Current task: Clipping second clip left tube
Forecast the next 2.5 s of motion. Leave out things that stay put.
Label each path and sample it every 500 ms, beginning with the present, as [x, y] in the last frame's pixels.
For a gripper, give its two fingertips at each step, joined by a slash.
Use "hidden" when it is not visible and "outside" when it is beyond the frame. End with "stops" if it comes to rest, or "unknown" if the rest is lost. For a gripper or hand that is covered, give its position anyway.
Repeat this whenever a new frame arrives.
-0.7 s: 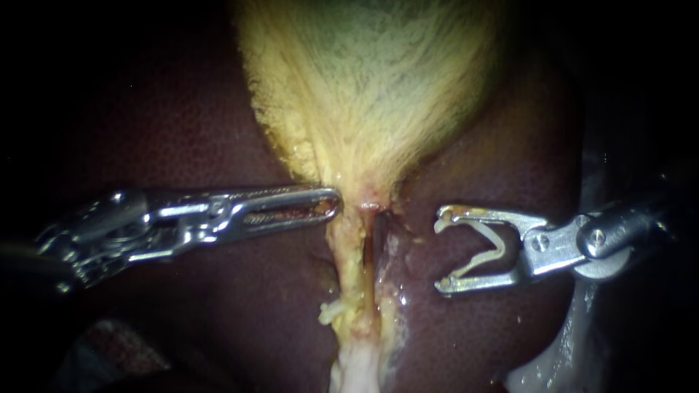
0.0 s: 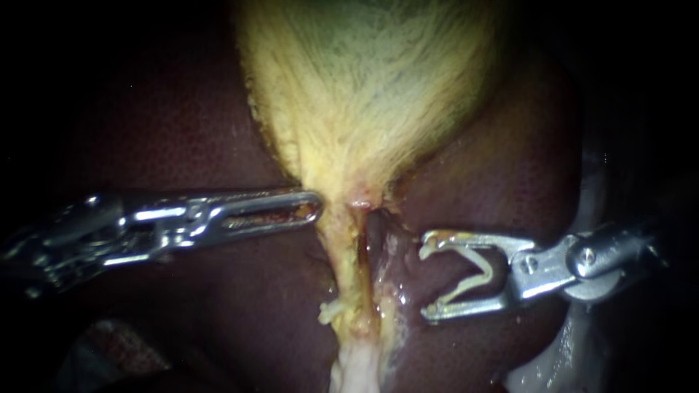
white surgical clip: [458, 274] [423, 276] [388, 278] [353, 281] [336, 297] [326, 308]
yellowish gallbladder duct: [343, 260] [329, 260] [316, 260] [303, 260] [309, 258] [313, 257]
left gripper: [321, 201]/[320, 210] [303, 206]/[301, 215] [284, 212]/[283, 221] [265, 217]/[264, 227] [279, 209]/[277, 219] [286, 203]/[284, 213]
right gripper: [424, 238]/[423, 314] [391, 242]/[388, 314] [358, 245]/[353, 314] [325, 249]/[318, 314] [311, 272]/[307, 331] [300, 288]/[299, 341]

